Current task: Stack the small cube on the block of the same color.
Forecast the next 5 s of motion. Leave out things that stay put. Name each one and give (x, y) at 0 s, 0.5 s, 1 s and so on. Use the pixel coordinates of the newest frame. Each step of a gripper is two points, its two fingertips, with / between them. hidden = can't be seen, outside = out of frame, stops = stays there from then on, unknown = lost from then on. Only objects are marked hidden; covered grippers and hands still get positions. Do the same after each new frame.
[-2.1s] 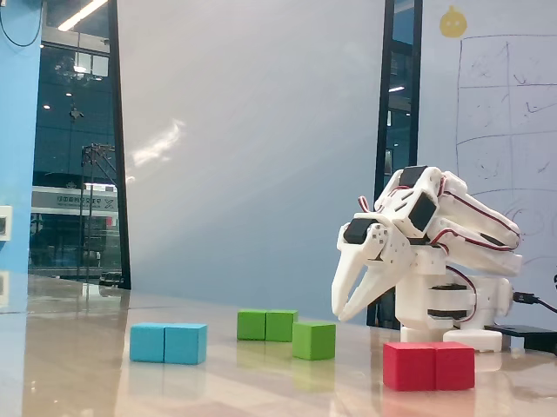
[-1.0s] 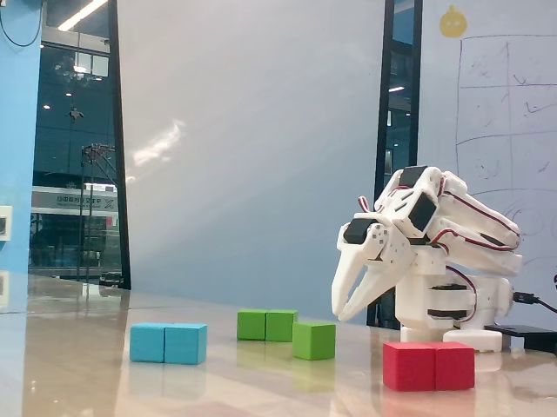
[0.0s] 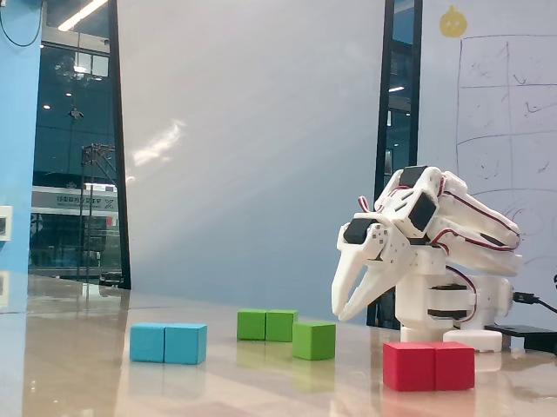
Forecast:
gripper: (341, 318)/(341, 318) (341, 318)/(341, 318) (341, 318)/(341, 318) (342, 315)/(342, 315) (326, 277)/(326, 277) (315, 297)/(315, 297) (328, 311)/(328, 311) (327, 315)/(305, 315) (328, 324)/(300, 327) (335, 329)/(308, 333) (344, 339)/(317, 346)

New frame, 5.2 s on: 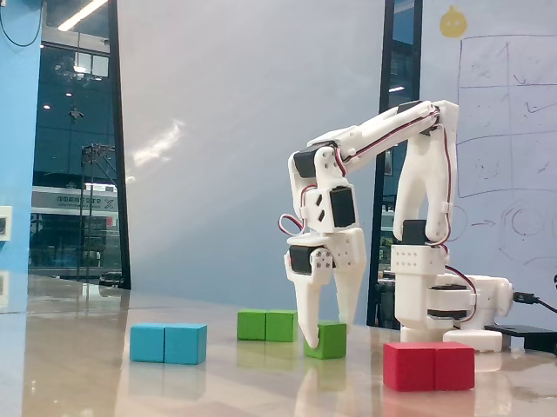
small green cube: (326, 340) (288, 313) (250, 287) (245, 276) (261, 277) (262, 289) (261, 296) (263, 296) stops
gripper: (344, 339)/(318, 347) (342, 338)/(319, 345) (260, 293)/(234, 288) (247, 280)/(223, 274) (271, 281)/(248, 280) (279, 299)/(256, 300) (269, 300)/(246, 300) (279, 299)/(252, 301) (279, 298)/(233, 301) (280, 292)/(230, 293) (290, 282)/(273, 273)

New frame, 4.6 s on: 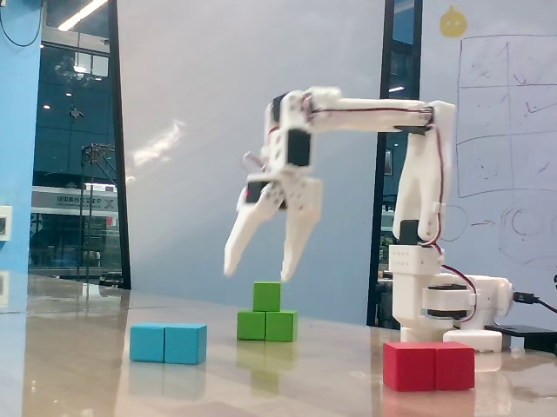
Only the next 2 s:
gripper: (282, 281)/(234, 278) (296, 288)/(287, 282) (322, 320)/(322, 320) (332, 313)/(332, 313) (341, 318)/(341, 318)

